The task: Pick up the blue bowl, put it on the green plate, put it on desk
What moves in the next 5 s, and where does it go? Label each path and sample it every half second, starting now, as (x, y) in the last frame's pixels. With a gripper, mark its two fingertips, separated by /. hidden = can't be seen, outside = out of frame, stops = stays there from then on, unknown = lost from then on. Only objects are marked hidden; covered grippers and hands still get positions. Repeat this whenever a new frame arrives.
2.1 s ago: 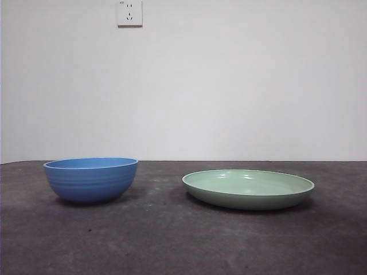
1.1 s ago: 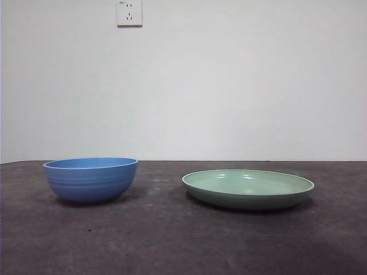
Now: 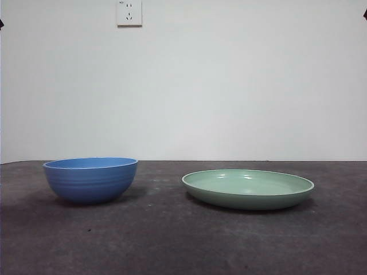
blue bowl: (91, 180) (91, 180) (91, 180) (91, 180) (91, 180) (91, 180) (91, 180) (91, 180) (90, 180) (98, 160) (129, 119)
left gripper: (1, 29)/(3, 25) (3, 21)/(8, 17) outside (6, 56)/(49, 26) (25, 85)/(70, 67) (34, 142)/(78, 132) (41, 167)/(76, 161) (46, 169)/(63, 169) (51, 170)/(58, 171) (58, 150)/(65, 150) (88, 108)/(95, 107)
right gripper: (364, 16)/(366, 21) (357, 11)/(365, 21) outside outside outside outside outside outside outside outside outside

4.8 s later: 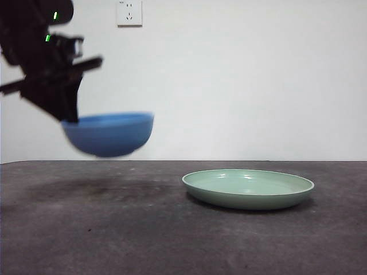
blue bowl: (108, 135) (155, 109) (204, 130) (241, 160) (242, 174) stops
left gripper: (68, 124)/(75, 123) (113, 99)/(121, 97) (164, 122)/(170, 120) (199, 150)/(205, 149) (200, 164)/(207, 163) (198, 159)/(210, 154) (189, 119)/(210, 112) (161, 55)/(185, 45) (113, 8)/(136, 3) (76, 2)/(97, 0) (58, 4)/(77, 0)

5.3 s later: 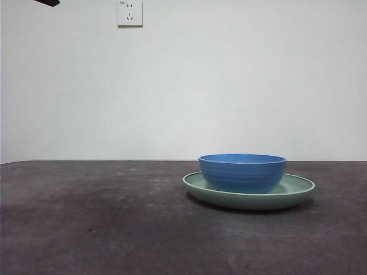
blue bowl: (243, 176) (243, 176) (243, 176) (243, 176) (242, 175) (240, 174) (228, 160) (193, 144) (158, 162) (153, 177) (154, 179)
green plate: (248, 190) (248, 190) (248, 190) (248, 190) (248, 190) (246, 190) (234, 177) (197, 160) (161, 180) (157, 193) (157, 194)
right gripper: outside (321, 88)/(360, 101) (310, 126)/(348, 138) (301, 172)/(331, 180) (297, 187)/(318, 190) (295, 189)/(308, 187) (282, 171)/(296, 169) (248, 158)/(261, 157) (217, 175)/(228, 174) (209, 186)/(225, 193) (236, 121)/(258, 139)

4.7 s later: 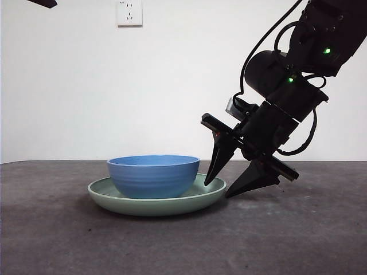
right gripper: (206, 185)/(227, 197) (254, 80)/(278, 102) (297, 6)/(323, 29) (311, 0)/(331, 15) (315, 0)/(323, 5) (316, 0)/(321, 2) stops

